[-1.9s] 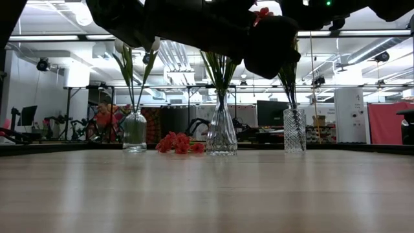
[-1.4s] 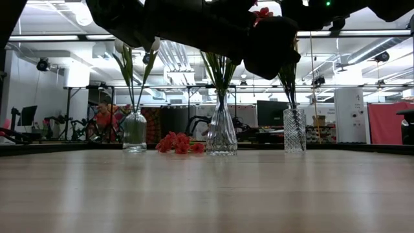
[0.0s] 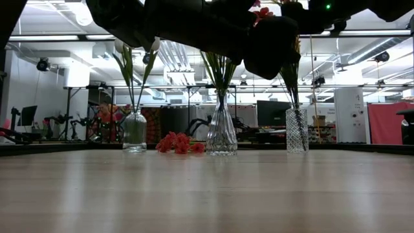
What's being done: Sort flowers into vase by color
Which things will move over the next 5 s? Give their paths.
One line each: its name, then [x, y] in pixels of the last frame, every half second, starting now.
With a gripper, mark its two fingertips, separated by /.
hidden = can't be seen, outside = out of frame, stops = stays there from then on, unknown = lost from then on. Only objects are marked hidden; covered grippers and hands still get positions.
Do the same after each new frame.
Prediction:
magenta flower bunch: [286, 55] [286, 55] [286, 55] [287, 55] [288, 56] [291, 56] [293, 57] [294, 57] stops
robot's right gripper: [286, 32]/[288, 32] [287, 31]/[294, 31] [291, 30]/[291, 30] [290, 33]/[290, 33] [290, 36]/[291, 36] [291, 40]/[291, 40] [291, 42]/[291, 42] [290, 42]/[293, 42] [291, 32]/[297, 32] [289, 32]/[297, 32] [292, 33]/[300, 33]

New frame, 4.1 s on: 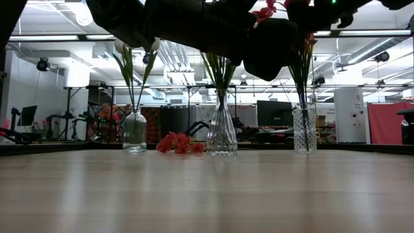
robot's right gripper: [290, 31]/[297, 30] [289, 32]/[297, 32] [290, 33]/[299, 33] [290, 35]/[294, 35] [291, 37]/[292, 37] [291, 43]/[292, 43] [290, 44]/[291, 43] [286, 41]/[293, 40] [283, 30]/[292, 30] [283, 21]/[294, 22] [279, 7]/[293, 11]

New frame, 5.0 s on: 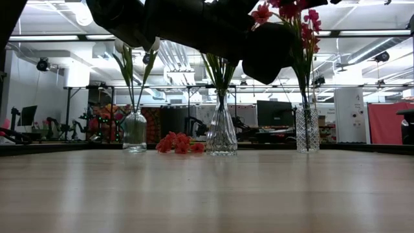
robot's left gripper: [274, 52]/[289, 58] [274, 52]/[289, 58] [274, 47]/[288, 53] [272, 32]/[286, 37] outside outside outside outside outside outside outside
robot's right gripper: [279, 7]/[293, 11] outside outside outside [338, 11]/[350, 28] [322, 81]/[343, 86] [314, 104]/[335, 104] [306, 101]/[328, 98] [304, 106]/[331, 105] [305, 123]/[334, 124] [299, 120]/[329, 121]

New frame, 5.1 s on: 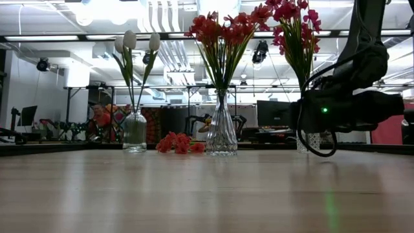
robot's left gripper: outside outside outside outside outside outside outside outside outside [254, 2]/outside [261, 7]/[266, 4]
robot's right gripper: [299, 120]/[329, 121] [296, 120]/[326, 121] [298, 124]/[327, 124] [298, 127]/[325, 125] [301, 128]/[323, 126] stops

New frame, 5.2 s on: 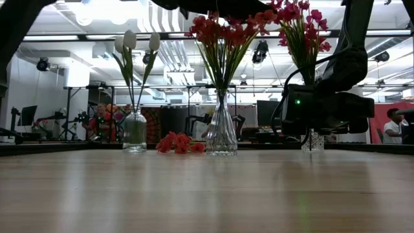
magenta flower bunch: [303, 58] [303, 58] [303, 58] [303, 58] [303, 58] [303, 58] [304, 59] [304, 59] [305, 60] [306, 63] [306, 67]
robot's left gripper: [266, 14]/[273, 10] [276, 25]/[284, 20] [279, 21]/[286, 16] [280, 15]/[285, 12] [282, 23]/[286, 20] [289, 26]/[292, 24] [290, 24]/[290, 24] [290, 26]/[290, 26] [290, 29]/[290, 29] [293, 39]/[293, 39] [291, 45]/[292, 45]

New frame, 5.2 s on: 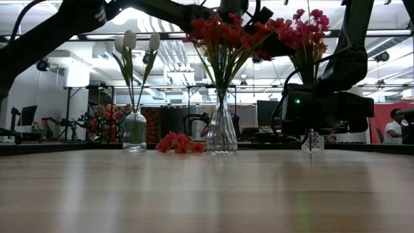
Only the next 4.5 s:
robot's left gripper: [292, 48]/[292, 48] [293, 50]/[293, 49] [285, 43]/[288, 42] [273, 26]/[275, 25] [254, 7]/[257, 3] outside outside outside stops
robot's right gripper: [301, 128]/[320, 127] [301, 128]/[320, 127] [301, 128]/[320, 127] [300, 129]/[322, 128] [299, 128]/[323, 126] [297, 129]/[324, 128] [296, 130]/[324, 128] [295, 130]/[323, 127] [297, 138]/[326, 135] [306, 136]/[336, 132]

